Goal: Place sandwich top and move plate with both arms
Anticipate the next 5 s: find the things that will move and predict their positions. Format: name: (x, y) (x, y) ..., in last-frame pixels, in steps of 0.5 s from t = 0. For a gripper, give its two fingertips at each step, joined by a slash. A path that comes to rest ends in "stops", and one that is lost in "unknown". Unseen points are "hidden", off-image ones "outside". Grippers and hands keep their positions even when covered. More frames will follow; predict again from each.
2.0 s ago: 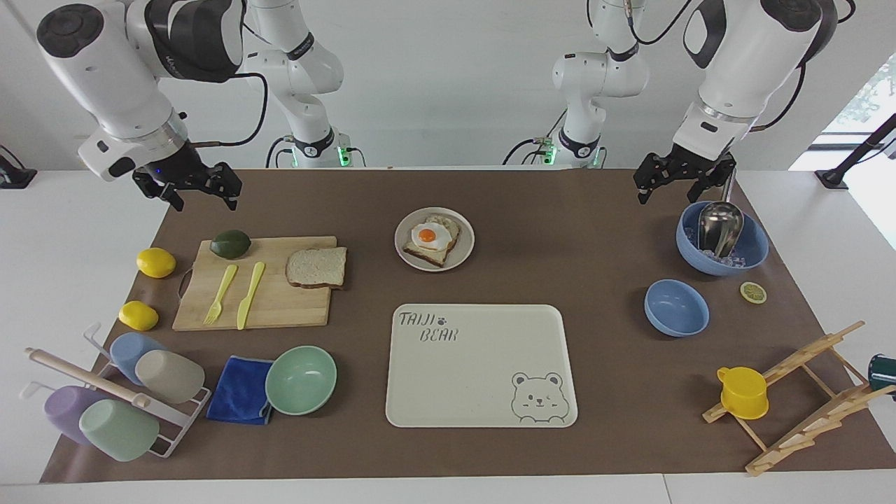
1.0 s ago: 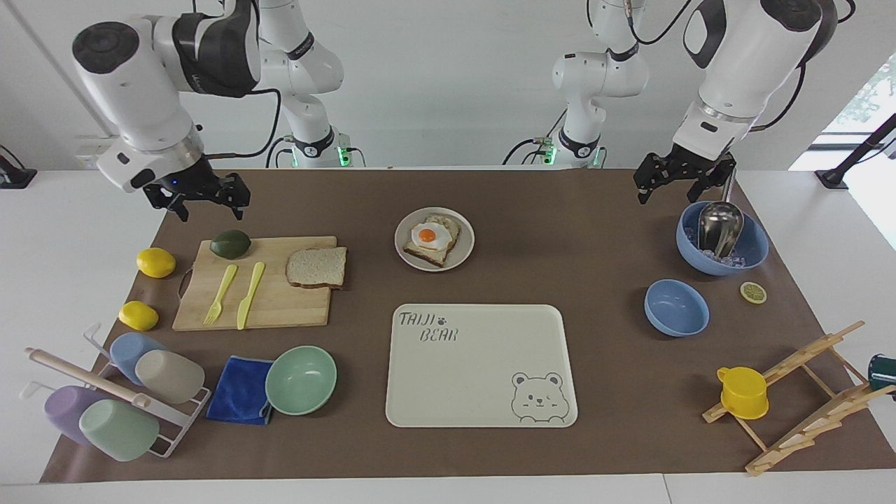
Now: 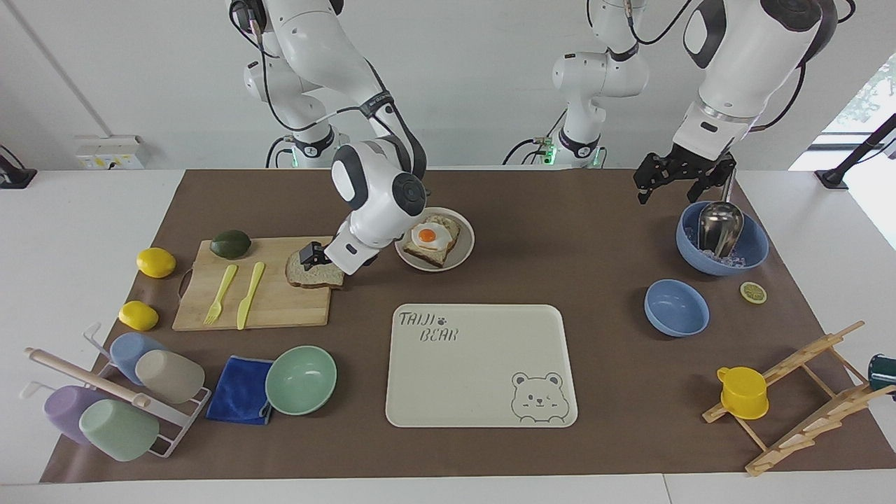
plain bread slice: (316, 267) (316, 267) (316, 267) (313, 267) (312, 267) (310, 265) (325, 249) (355, 222) (400, 222) (429, 233) (432, 233)
robot's right gripper: (307, 267)/(345, 268) (315, 273)/(350, 273) (316, 273)/(350, 272) (313, 270)/(344, 270) (314, 269)/(345, 270) (324, 265)/(335, 266) (337, 244)/(341, 244) (366, 214)/(370, 216) (410, 216)/(414, 217) (441, 223)/(445, 223) (437, 222)/(442, 222)

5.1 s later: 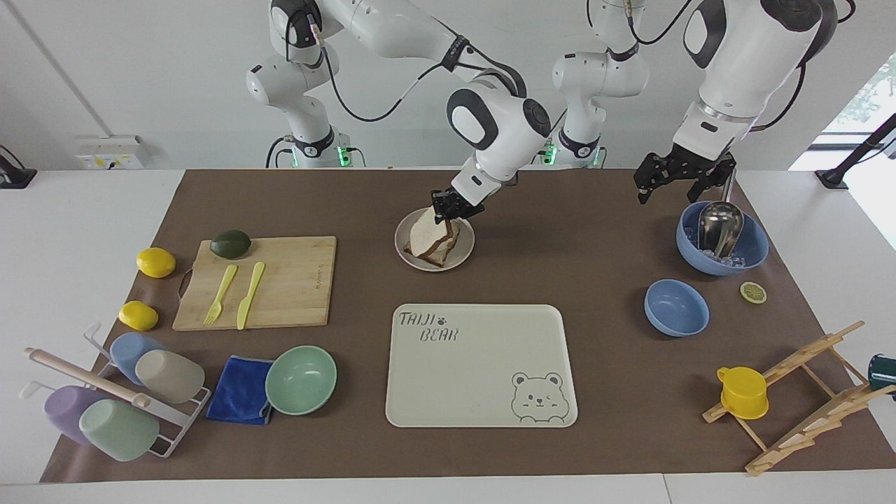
robot's left gripper: (645, 200)/(691, 198) (645, 200)/(691, 198) (645, 200)/(691, 198) (645, 200)/(691, 198) (645, 200)/(691, 198) (645, 200)/(691, 198) (638, 200)/(683, 198) (593, 214)/(635, 215) (528, 236)/(567, 239) (494, 242)/(529, 246) (475, 234)/(509, 239)
robot's right gripper: (437, 222)/(442, 222) (443, 228)/(447, 228) (449, 232)/(460, 232) (444, 231)/(470, 232) (366, 239)/(409, 244) (283, 213)/(329, 219) (230, 207)/(280, 208) (215, 207)/(264, 206) (216, 210)/(264, 209) (211, 208)/(260, 207) (201, 207)/(250, 207)

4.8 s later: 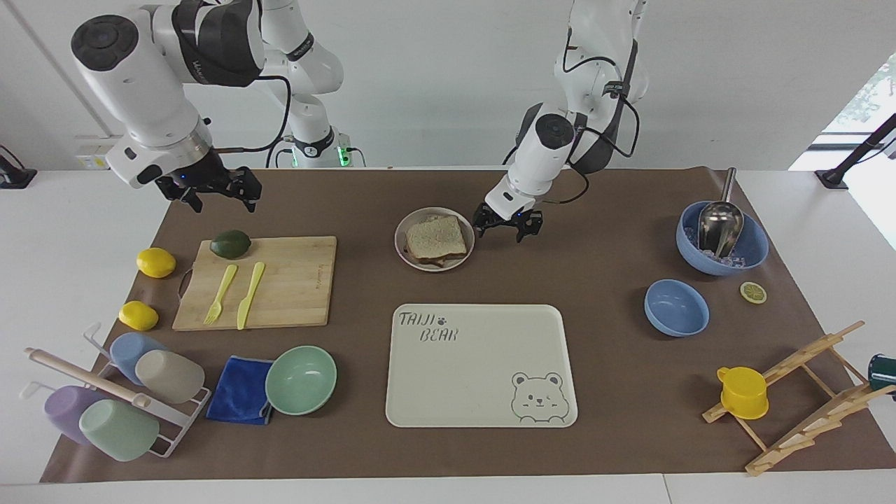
plain bread slice: (435, 239) (435, 239) (435, 239) (435, 239) (435, 239) (435, 239) (435, 239) (434, 240) (438, 242) (453, 253) (471, 274)
round white plate: (434, 239) (434, 239) (434, 239) (434, 239) (434, 239) (434, 239) (434, 239) (433, 240) (436, 243) (450, 254) (467, 274)
bread slice with fried egg: (431, 239) (431, 239) (431, 239) (431, 239) (431, 239) (431, 239) (431, 240) (430, 241) (434, 243) (448, 255) (466, 276)
robot's left gripper: (481, 236)/(516, 240) (470, 231)/(503, 235) (469, 232)/(503, 235) (467, 235)/(497, 237) (464, 236)/(487, 238) (463, 236)/(482, 237) (463, 237)/(473, 237) (467, 237)/(468, 237) (469, 239)/(471, 239) (486, 244)/(487, 244) (504, 259)/(505, 259)

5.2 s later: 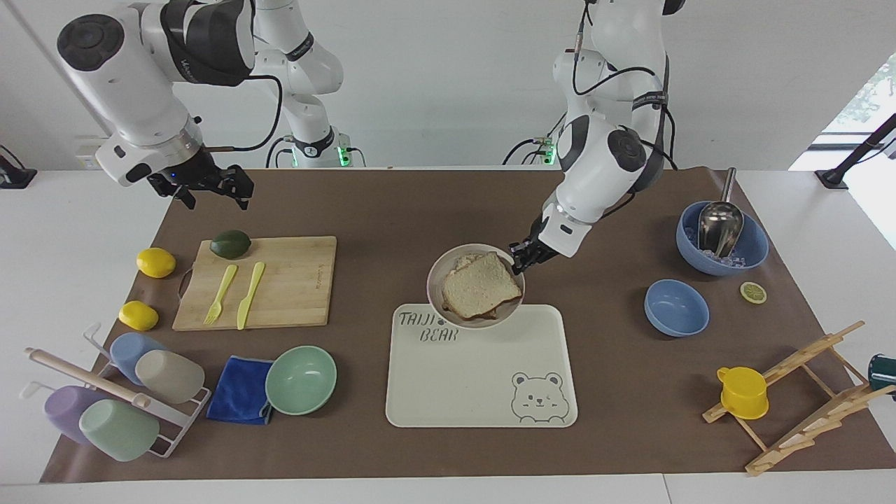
plain bread slice: (480, 286) (494, 329) (492, 346) stops
round white plate: (476, 286) (489, 327) (487, 345) (485, 349) stops
bread slice with fried egg: (475, 287) (487, 329) (486, 346) stops
robot's left gripper: (516, 272)/(517, 271) (530, 311)/(531, 311) (528, 333)/(530, 333) (525, 336)/(532, 335) (518, 337)/(552, 332) (576, 335)/(610, 326) (623, 292)/(661, 282) (645, 228)/(686, 219) (650, 183)/(695, 179) (647, 185)/(691, 182) (653, 189)/(698, 186)

